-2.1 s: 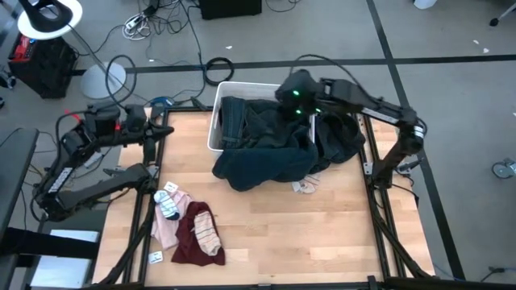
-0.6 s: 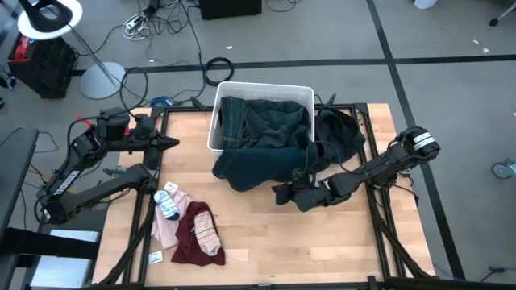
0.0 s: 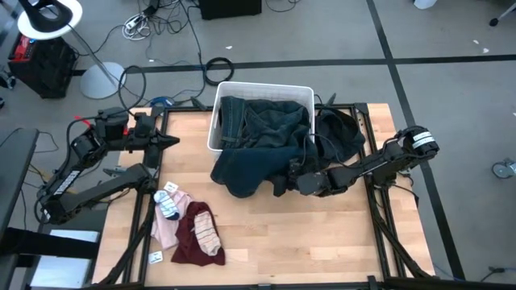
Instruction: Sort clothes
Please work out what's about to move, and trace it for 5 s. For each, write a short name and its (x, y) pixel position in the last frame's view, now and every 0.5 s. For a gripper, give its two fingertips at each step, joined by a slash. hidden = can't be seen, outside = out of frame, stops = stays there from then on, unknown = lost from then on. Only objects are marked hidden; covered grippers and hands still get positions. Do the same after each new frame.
dark blue jeans: (262, 145) (259, 147) (257, 147) (260, 142) (260, 142) (260, 142) (260, 141) (258, 141) (255, 140) (256, 133) (264, 135)
robot's right gripper: (265, 174)/(270, 172) (257, 170)/(257, 169) (246, 117)/(246, 117) (264, 123)/(264, 123) (281, 160)/(281, 160) (273, 190)/(277, 188) (263, 182)/(270, 179) (243, 177)/(245, 175) (233, 170)/(234, 170) (236, 117)/(236, 117) (258, 111)/(258, 111)

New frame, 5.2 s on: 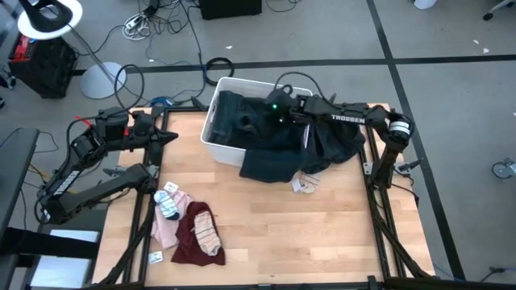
robot's right gripper: (265, 120)/(265, 120) (278, 126)/(278, 126) (269, 116)/(272, 113) (280, 117)/(286, 112) (306, 156)/(313, 150) (309, 185)/(316, 182) (311, 179)/(318, 176) (308, 178)/(311, 175) (304, 169)/(308, 164) (300, 168)/(300, 167) (295, 165)/(296, 165)

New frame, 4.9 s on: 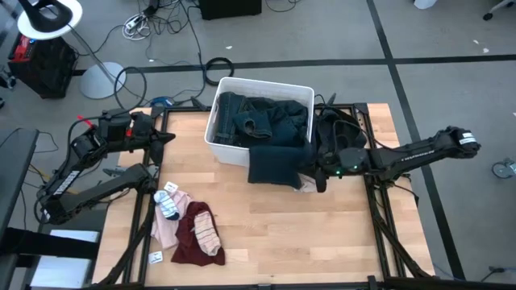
dark blue jeans: (267, 137) (260, 127) (257, 120) (260, 124) (263, 127) (264, 127) (264, 127) (264, 126) (264, 126) (258, 122) (252, 119)
robot's right gripper: (297, 169)/(297, 169) (281, 131)/(281, 131) (249, 90)/(249, 90) (244, 114)/(244, 114) (255, 132)/(256, 132) (257, 118)/(260, 114) (282, 112)/(287, 107) (320, 126)/(326, 123) (329, 136)/(332, 136) (311, 121)/(311, 121) (307, 118)/(307, 118)

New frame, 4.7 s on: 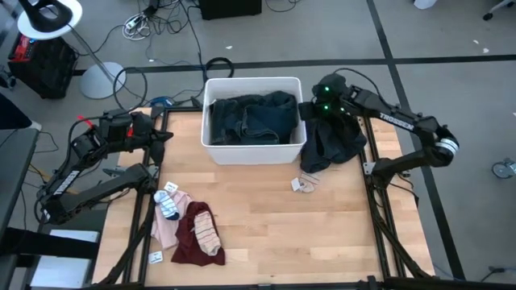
robot's right gripper: (302, 112)/(302, 112) (312, 116)/(312, 116) (335, 122)/(340, 121) (332, 121)/(339, 117) (333, 125)/(334, 125) (338, 121)/(338, 121) (342, 119)/(343, 119) (330, 121)/(337, 115) (331, 120)/(336, 113) (334, 122)/(334, 121) (348, 123)/(348, 122)

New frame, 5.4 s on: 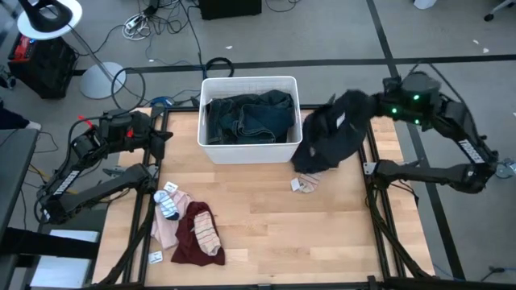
dark navy garment: (332, 135) (324, 82) (280, 75) (263, 90) (252, 110) (248, 121) (249, 119) stops
robot's left gripper: (174, 134)/(174, 134) (174, 134)/(174, 134) (173, 136)/(173, 136) (171, 141)/(171, 141) (171, 141)/(171, 141) (170, 143)/(170, 143) (169, 146)/(169, 146) (169, 145)/(169, 145) (169, 146)/(169, 146) (169, 151)/(169, 151) (165, 154)/(165, 154)
robot's right gripper: (350, 100)/(350, 100) (336, 21)/(336, 21) outside (254, 18)/(254, 18) (245, 94)/(245, 94) (239, 124)/(239, 124) (240, 127)/(241, 126) (242, 106)/(249, 102) (277, 111)/(286, 106) (300, 155)/(308, 151) (306, 179)/(313, 177)

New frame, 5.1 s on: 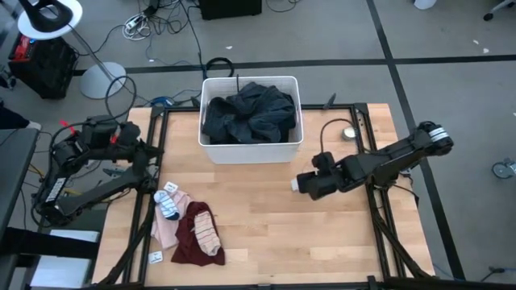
pink striped socks: (310, 176) (310, 176) (310, 176) (310, 176) (310, 176) (310, 176) (306, 178) (293, 165) (263, 114) (238, 97) (237, 116)
robot's left gripper: (165, 151)/(165, 151) (180, 138)/(180, 138) (202, 144)/(202, 144) (205, 172)/(205, 172) (200, 188)/(200, 188) (202, 191)/(202, 191) (202, 191)/(202, 191) (199, 189)/(199, 189) (197, 188)/(197, 188) (193, 185)/(193, 185) (189, 183)/(189, 183)
robot's right gripper: (308, 179)/(314, 177) (316, 176)/(322, 174) (316, 171)/(321, 168) (318, 174)/(323, 171) (308, 179)/(312, 176) (303, 186)/(308, 178) (304, 188)/(305, 187) (296, 165)/(297, 164) (269, 115)/(269, 115) (240, 95)/(240, 95) (244, 129)/(244, 129)

